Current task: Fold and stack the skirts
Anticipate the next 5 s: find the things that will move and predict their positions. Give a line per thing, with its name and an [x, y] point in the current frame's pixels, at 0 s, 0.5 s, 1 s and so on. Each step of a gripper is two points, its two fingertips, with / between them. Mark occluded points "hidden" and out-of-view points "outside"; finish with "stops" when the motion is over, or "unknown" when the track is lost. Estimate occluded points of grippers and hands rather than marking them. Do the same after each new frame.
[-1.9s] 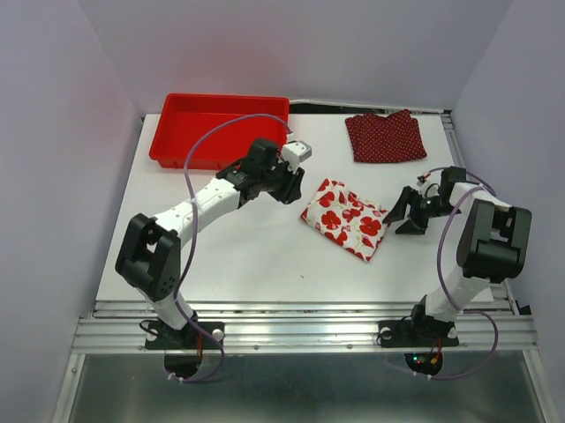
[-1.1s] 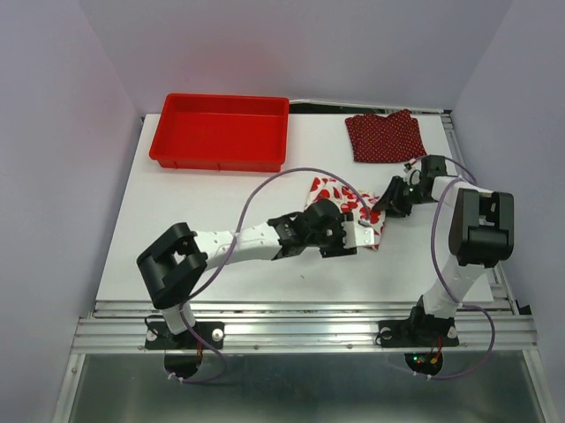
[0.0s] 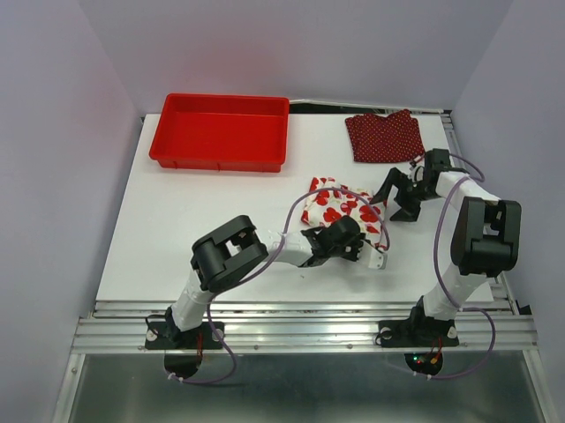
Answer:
white skirt with red flowers: [346, 211] [344, 201] [343, 195] [345, 192] [345, 193] [343, 186] [337, 169] [328, 149] [317, 134] [322, 120] [340, 118]
robot's left gripper: [356, 240]/[356, 240] [354, 218]/[354, 218] [355, 222]/[355, 222] [356, 212]/[356, 212] [356, 216]/[356, 216] [344, 205]/[349, 223] [296, 180]/[311, 203] [292, 191]/[306, 213] stops
robot's right gripper: [370, 203]/[389, 218] [367, 209]/[386, 225] [356, 207]/[367, 228] [363, 203]/[369, 224] [363, 203]/[366, 215] [369, 192]/[369, 192] [360, 167]/[360, 167] [341, 148]/[341, 148] [332, 121]/[332, 121] [345, 109]/[345, 109] [356, 106]/[356, 106]

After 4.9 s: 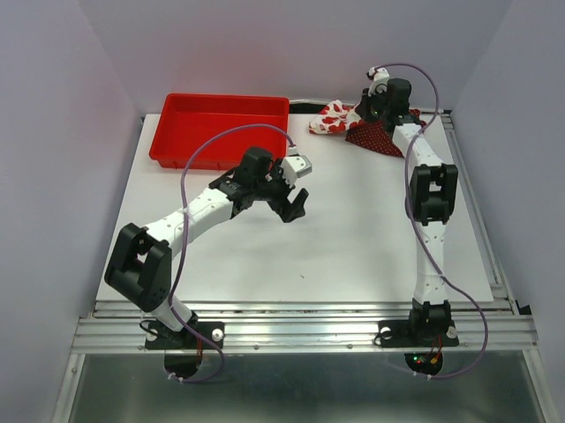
white skirt with red flowers: [335, 118] [370, 114] [391, 126] [392, 133] [393, 132] [395, 133] [406, 137] stops
robot's left gripper: [291, 193]/[305, 213] [292, 193]/[306, 214] [291, 196]/[305, 217] [291, 197]/[305, 217] [307, 154]/[324, 168] [327, 138]/[345, 145] [313, 147]/[332, 155] [295, 153]/[316, 159] [287, 158]/[307, 162] stops
robot's right gripper: [356, 108]/[356, 108] [370, 90]/[370, 90] [408, 128]/[408, 128] [406, 141]/[408, 140] [409, 136]/[415, 135] [401, 139]/[420, 138] [416, 113]/[442, 114] [354, 110]/[373, 106] [368, 122]/[386, 120] [371, 130]/[383, 127] [377, 130]/[377, 130]

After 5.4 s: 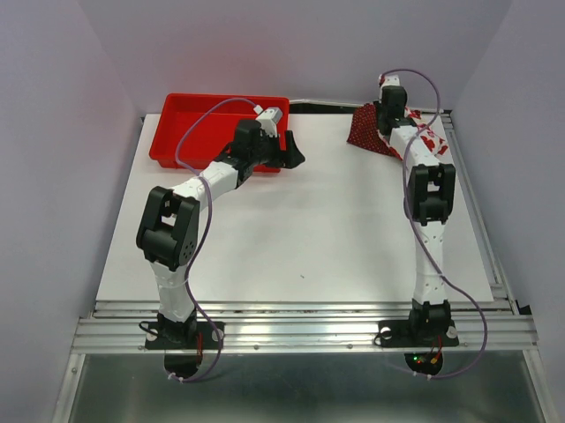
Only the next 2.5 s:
white skirt with red flowers: [413, 135] [418, 131] [399, 130] [396, 130] stops
robot's left gripper: [285, 157]/[304, 159] [286, 157]/[305, 159] [285, 160]/[304, 162] [283, 160]/[303, 164] [242, 138]/[268, 147] [210, 182]/[237, 192]
robot's right gripper: [390, 119]/[390, 119] [396, 106]/[396, 106] [368, 115]/[368, 115] [351, 128]/[372, 120] [390, 83]/[422, 78] [390, 196]/[417, 196]

